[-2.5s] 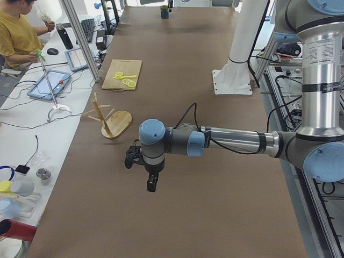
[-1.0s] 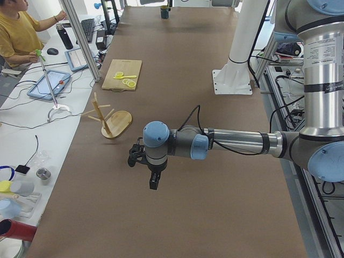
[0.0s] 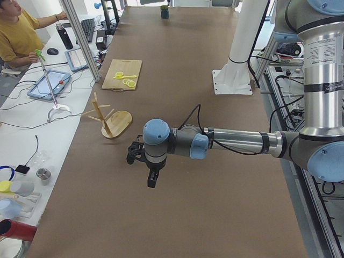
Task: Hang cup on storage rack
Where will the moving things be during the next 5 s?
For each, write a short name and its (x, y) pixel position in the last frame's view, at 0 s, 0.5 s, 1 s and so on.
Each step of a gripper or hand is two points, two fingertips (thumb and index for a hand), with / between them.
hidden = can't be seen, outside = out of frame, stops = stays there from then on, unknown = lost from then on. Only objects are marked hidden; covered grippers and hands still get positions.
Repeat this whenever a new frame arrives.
dark teal mug: (164, 12) (164, 12) (164, 12) (164, 12) (164, 12) (164, 12) (164, 12) (164, 12) (162, 19) (158, 27) (157, 36)
robot's left gripper: (153, 184)/(158, 166) (153, 184)/(159, 165) (154, 183)/(159, 165) (154, 182)/(159, 164) (153, 181)/(159, 163) (152, 180)/(158, 162) (152, 179)/(158, 161) stops
robot's right gripper: (168, 5)/(168, 1) (169, 5)/(168, 1) (167, 5)/(167, 0) (166, 4)/(167, 0) (166, 5)/(168, 1) (167, 6)/(169, 2) (166, 10)/(168, 6) (166, 10)/(167, 8) (162, 8)/(162, 8) (156, 20)/(156, 20) (157, 34)/(157, 34)

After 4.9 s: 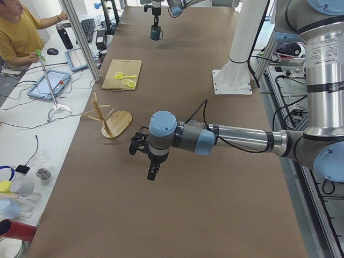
dark teal mug: (156, 33) (163, 48) (169, 62) (171, 68) (172, 72) (171, 74) stops
hand on the left: (37, 53)/(40, 56) (37, 53)/(40, 56) (37, 53)/(40, 56) (37, 53)/(40, 56) (37, 53)/(40, 56) (37, 53)/(40, 56) (37, 53)/(40, 56) (27, 41)/(31, 41) (18, 28)/(21, 26) (8, 16)/(11, 10) (26, 18)/(31, 15)
hand on the right: (63, 13)/(68, 14) (63, 13)/(68, 14) (63, 13)/(68, 14) (63, 13)/(68, 14) (63, 13)/(68, 14) (63, 13)/(68, 14) (63, 13)/(68, 14) (61, 12)/(67, 13) (60, 10)/(66, 12) (58, 9)/(64, 11) (54, 15)/(61, 17)
robot's left gripper: (152, 177)/(159, 159) (152, 177)/(158, 159) (152, 176)/(158, 159) (150, 177)/(158, 159) (151, 170)/(158, 153) (148, 157)/(155, 141) (146, 122)/(156, 109) (151, 94)/(162, 85) (169, 76)/(178, 70) (171, 78)/(180, 72) (170, 80)/(179, 75)
robot's right gripper: (157, 32)/(157, 31) (162, 45)/(162, 45) (171, 59)/(171, 59) (175, 66)/(175, 66) (173, 71)/(174, 71) (171, 72)/(175, 69) (166, 53)/(173, 49) (162, 40)/(167, 36) (160, 34)/(163, 30) (158, 27)/(160, 22) (160, 22)/(161, 17)

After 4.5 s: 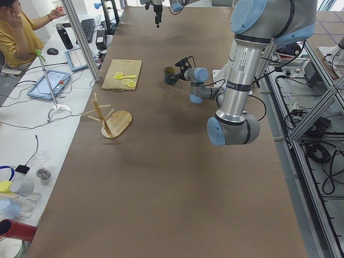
dark teal mug: (170, 76) (170, 76) (170, 76) (170, 76) (169, 76) (164, 73) (157, 69) (140, 70) (120, 74) (100, 77) (94, 80)
hand on the left: (8, 16)/(11, 10) (26, 18)/(31, 15) (43, 20)/(51, 19) (46, 21)/(55, 21) (46, 23)/(54, 22) (44, 21)/(52, 19) (40, 18)/(50, 14) (37, 18)/(47, 14) (36, 18)/(46, 14) stops
hand on the right: (58, 9)/(64, 11) (54, 15)/(61, 17) (50, 21)/(57, 23) (50, 23)/(56, 24) (50, 24)/(56, 25) (50, 25)/(56, 25) (50, 25)/(56, 24) (49, 25)/(55, 24) (47, 24)/(54, 24) stops
robot's left gripper: (171, 78)/(180, 72) (170, 80)/(179, 75) (170, 81)/(177, 76) (170, 80)/(176, 76) (170, 80)/(175, 77) (172, 77)/(174, 76) (163, 73)/(165, 71) (143, 75)/(144, 72) (121, 80)/(121, 76) (106, 78)/(104, 76) (100, 77)/(97, 75)
robot's right gripper: (158, 27)/(160, 22) (160, 22)/(161, 17) (160, 22)/(162, 17) (161, 22)/(162, 17) stops

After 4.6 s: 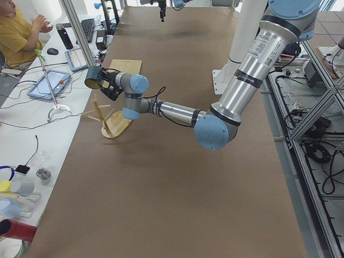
dark teal mug: (94, 77) (94, 81) (94, 85) (95, 89) (96, 93) (97, 95) (97, 96) stops
hand on the left: (33, 19)/(43, 16) (35, 19)/(44, 16) (36, 20)/(46, 17) (37, 20)/(47, 18) (38, 20)/(48, 19) (40, 15)/(51, 14) (43, 12)/(53, 10) (46, 14)/(54, 13) (47, 16)/(54, 16) (39, 20)/(50, 18) (42, 22)/(50, 20)
hand on the right: (46, 23)/(52, 25) (46, 24)/(53, 26) (47, 25)/(53, 27) (47, 26)/(54, 28) (47, 26)/(54, 29) (48, 26)/(55, 28) (49, 24)/(55, 26) (48, 18)/(53, 21) (45, 14)/(49, 16) (31, 22)/(35, 23) (37, 23)/(42, 25)
robot's left gripper: (103, 78)/(100, 75) (100, 77)/(97, 75) (101, 82)/(98, 81) (103, 88)/(100, 87) (104, 94)/(101, 93) (105, 95)/(102, 94) (106, 97)/(102, 96) (112, 96)/(99, 91) (113, 108)/(101, 98) (123, 138)/(115, 123) (127, 154)/(129, 136)
robot's right gripper: (163, 21)/(165, 16) (163, 21)/(165, 16) (163, 21)/(165, 16) (163, 21)/(165, 16) (163, 21)/(165, 16) (163, 21)/(165, 16) (163, 21)/(164, 16) (162, 21)/(163, 15) (160, 17)/(162, 12) (160, 12)/(161, 7) (161, 9)/(163, 4)

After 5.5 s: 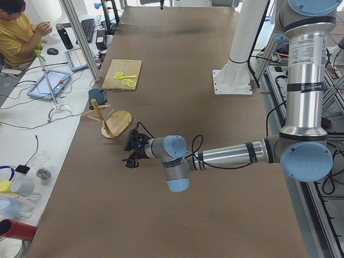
hand on the left: (46, 23)/(51, 22) (42, 23)/(47, 21) (38, 23)/(49, 24) (36, 24)/(47, 26) (35, 25)/(44, 28) (34, 26)/(41, 30) (35, 27)/(42, 31) (37, 28)/(44, 32) (38, 31)/(44, 36) (35, 35)/(40, 42) (33, 33)/(39, 37)
hand on the right: (42, 25)/(48, 26) (41, 27)/(47, 29) (40, 27)/(46, 30) (39, 27)/(45, 30) (38, 28)/(44, 31) (37, 29)/(42, 32) (38, 31)/(44, 34) (41, 33)/(46, 37) (41, 34)/(46, 39) (39, 33)/(46, 39) (39, 32)/(46, 37)
robot's left gripper: (124, 160)/(131, 143) (136, 164)/(141, 146) (144, 178)/(152, 161) (137, 179)/(145, 162) (139, 180)/(145, 163) (149, 175)/(155, 158) (154, 174)/(159, 157) (155, 175)/(160, 158) (153, 175)/(158, 158) (152, 177)/(157, 160) (156, 191)/(160, 173)
robot's right gripper: (162, 9)/(163, 4) (163, 8)/(163, 3) (163, 7)/(163, 2) (164, 7)/(164, 2) (169, 6)/(168, 1) (170, 7)/(169, 2) (170, 7)/(170, 2) (171, 8)/(171, 3) (171, 9)/(171, 5) (172, 14)/(171, 10) (172, 16)/(170, 12)

